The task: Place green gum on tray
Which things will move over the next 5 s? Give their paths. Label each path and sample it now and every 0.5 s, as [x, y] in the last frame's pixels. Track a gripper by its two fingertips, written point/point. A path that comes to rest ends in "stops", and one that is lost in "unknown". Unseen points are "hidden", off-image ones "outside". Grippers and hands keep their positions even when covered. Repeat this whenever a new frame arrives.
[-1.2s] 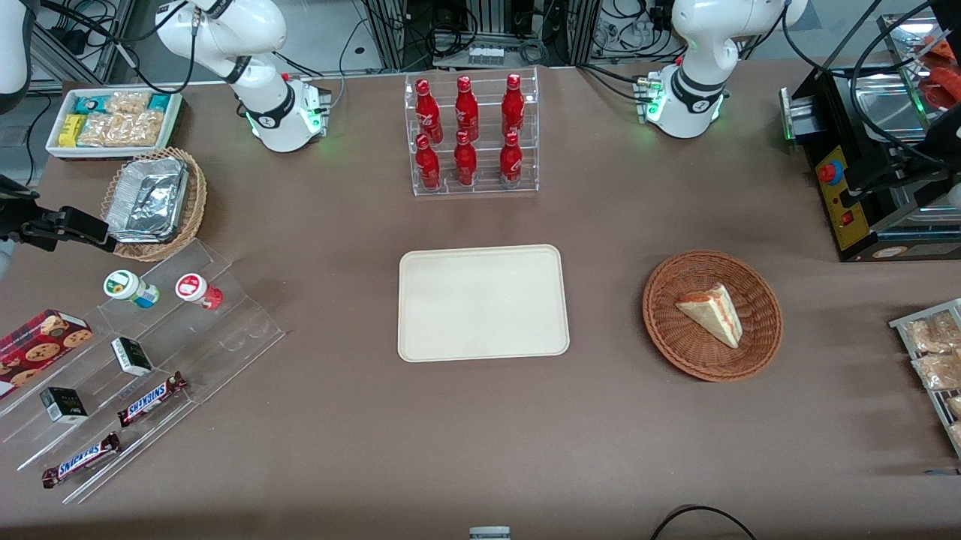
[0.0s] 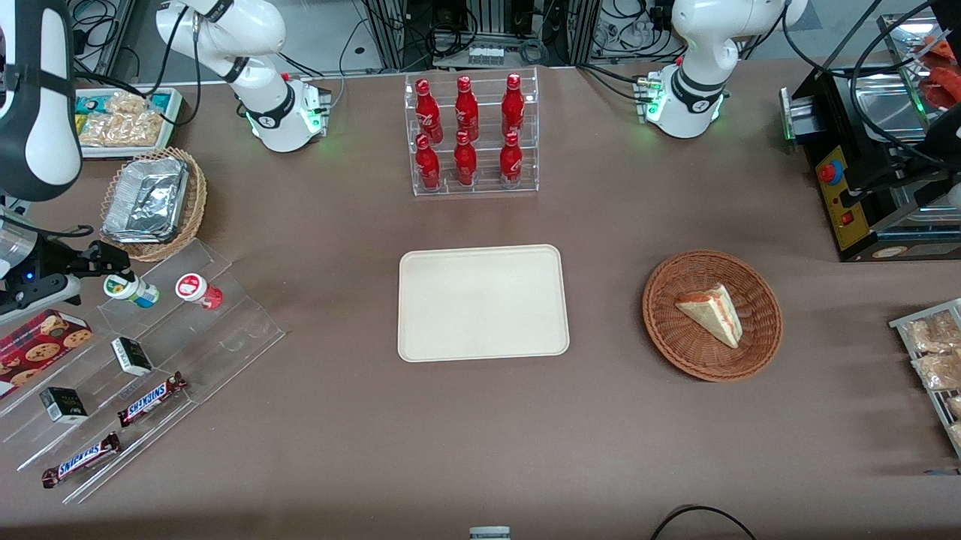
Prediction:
green gum canister: [131, 288] [131, 288] [131, 288] [131, 288] [131, 288] [133, 288] [141, 288] [182, 285] [254, 279] hidden hidden
gripper: [82, 300]/[131, 279] [91, 303]/[136, 279] [100, 297]/[143, 273] [100, 300]/[143, 276] [100, 298]/[142, 275] [112, 296]/[138, 281] [101, 295]/[129, 278] [162, 294]/[191, 277] [271, 278]/[300, 265] [374, 285]/[402, 279] [438, 291]/[464, 289]

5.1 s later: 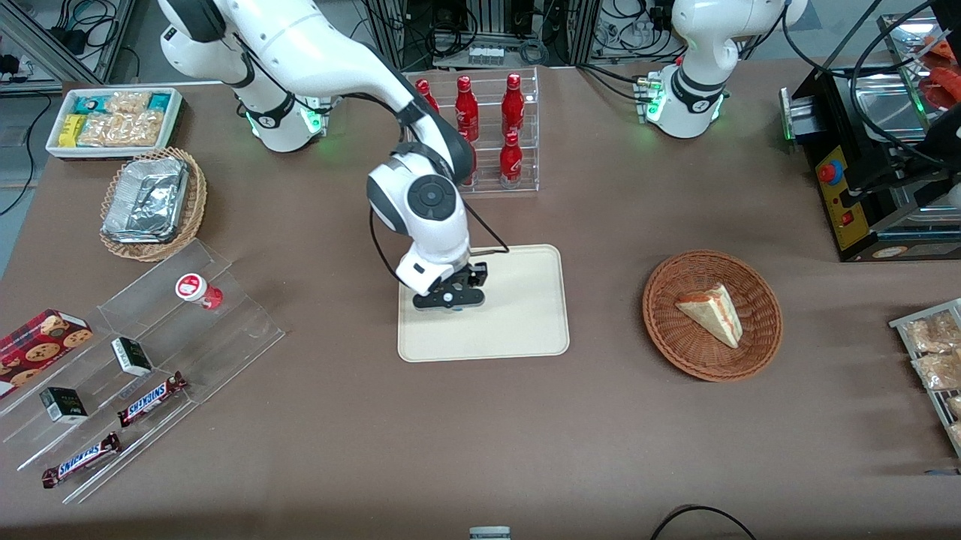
gripper: [442, 292]/[468, 290] [457, 293]/[481, 292] [466, 286]/[490, 285] [458, 289]/[496, 288] [429, 300]/[473, 299] [314, 286]/[364, 285] [194, 255]/[247, 254] [124, 252]/[176, 250] [87, 250]/[139, 252] [80, 247]/[132, 250] [75, 246]/[127, 248]

